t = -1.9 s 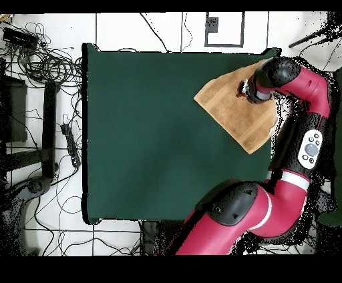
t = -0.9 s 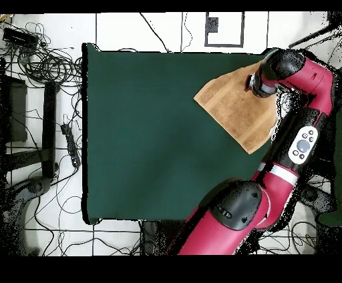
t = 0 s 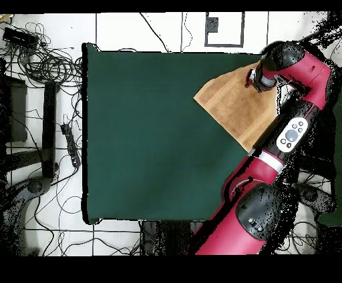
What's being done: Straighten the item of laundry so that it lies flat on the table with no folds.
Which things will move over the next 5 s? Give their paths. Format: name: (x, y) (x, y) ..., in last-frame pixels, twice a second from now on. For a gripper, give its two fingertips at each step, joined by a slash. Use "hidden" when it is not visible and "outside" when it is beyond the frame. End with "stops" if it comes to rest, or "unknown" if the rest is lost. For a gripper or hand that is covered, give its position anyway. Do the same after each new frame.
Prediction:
tan towel: (245, 102) (242, 96) (238, 94) stops
gripper: (247, 86)/(257, 89) (242, 77)/(251, 81) (233, 71)/(242, 75) (224, 62)/(233, 66) (220, 57)/(229, 62) (214, 61)/(223, 65) (213, 63)/(223, 67) (213, 63)/(222, 67) (213, 62)/(222, 67) (220, 65)/(220, 65) (219, 64)/(219, 64)

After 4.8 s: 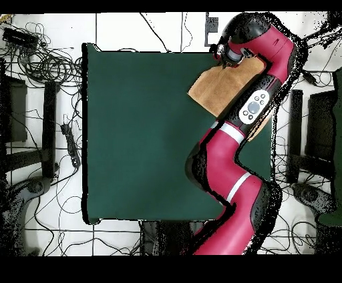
gripper: (219, 64)/(219, 64) (219, 64)/(219, 64) (218, 63)/(220, 64) (211, 60)/(220, 65) (211, 61)/(220, 65) (212, 60)/(221, 64) (212, 58)/(221, 63) (212, 56)/(221, 61) (213, 55)/(222, 60) (213, 55)/(222, 59) (218, 57)/(218, 57)

